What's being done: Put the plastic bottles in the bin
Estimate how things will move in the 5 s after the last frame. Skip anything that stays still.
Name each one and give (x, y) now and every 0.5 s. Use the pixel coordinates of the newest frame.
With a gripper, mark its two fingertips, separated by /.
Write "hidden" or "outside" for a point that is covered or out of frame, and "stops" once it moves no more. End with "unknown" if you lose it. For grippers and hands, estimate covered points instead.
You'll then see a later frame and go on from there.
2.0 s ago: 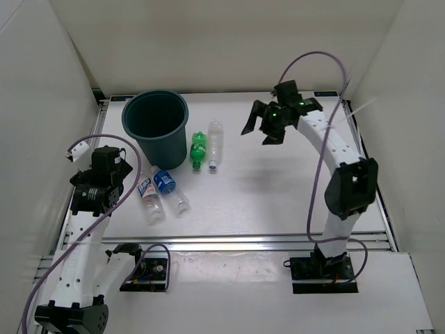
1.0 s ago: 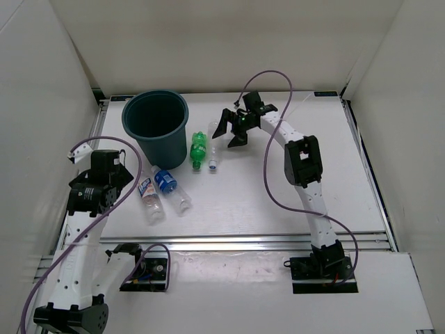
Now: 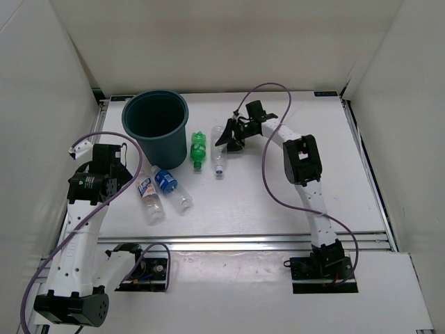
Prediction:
clear unlabeled bottle: (218, 150) (205, 96) (164, 91) (154, 116) (149, 128) stops
green bottle: (198, 150) (202, 150) (205, 149) (205, 149) (202, 150) (198, 151) (199, 152) (215, 145) (192, 76) (183, 87) (173, 102)
robot's left gripper: (96, 196)/(119, 178) (105, 191)/(127, 174) (113, 188)/(136, 173) (112, 187)/(134, 171) (113, 188)/(135, 173) (113, 186)/(136, 172) (112, 190)/(135, 176) (109, 188)/(131, 173) (106, 189)/(128, 174) (112, 191)/(134, 176) (117, 199)/(138, 183)
robot's right gripper: (216, 145)/(222, 151) (201, 93)/(209, 96) (159, 87)/(178, 87) (209, 87)/(232, 90) (213, 139)/(231, 144) (199, 137)/(214, 144) (193, 144)/(203, 150) (216, 137)/(225, 143) (184, 68)/(195, 68) (177, 78)/(187, 79) (167, 73)/(180, 75)

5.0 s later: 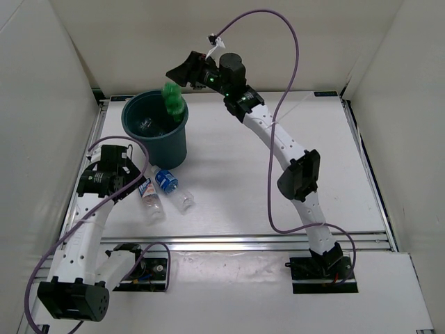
green bottle: (173, 102) (167, 123) (163, 125) (163, 125) (163, 125) (163, 125) hidden (161, 122) stops
clear bottle with white, blue and orange label: (150, 197) (151, 198) (150, 197) (147, 197) (142, 189) (122, 108) (157, 117) (154, 129) stops
robot's left gripper: (117, 198)/(138, 182) (123, 203)/(143, 186) (132, 208)/(151, 192) (138, 207)/(156, 192) (133, 205)/(147, 194) (110, 116)/(124, 102) (122, 117)/(146, 103) (155, 176)/(174, 163) (169, 197)/(185, 182) (168, 201)/(184, 185) (170, 202)/(180, 191)
robot's right gripper: (167, 73)/(180, 75) (176, 91)/(197, 91) (206, 98)/(229, 95) (222, 97)/(245, 96) (230, 107)/(251, 107) (229, 111)/(249, 111) (229, 118)/(249, 118) (226, 124)/(246, 123) (233, 135)/(253, 135) (240, 139)/(260, 137) (242, 140)/(263, 138)

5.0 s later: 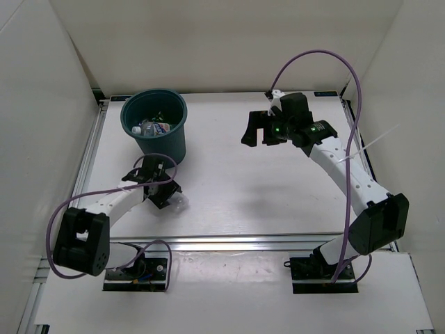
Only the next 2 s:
clear bottle with blue label: (167, 191) (136, 136) (141, 93) (169, 109) (165, 118)
robot's left gripper: (170, 202)/(180, 191) (141, 172)/(149, 158) (134, 106)/(153, 89) (118, 156)/(137, 138) (94, 197)/(110, 176)
robot's right gripper: (242, 140)/(263, 138) (243, 140)/(264, 138) (243, 139)/(264, 138) (270, 139)/(293, 142) (281, 139)/(306, 144)

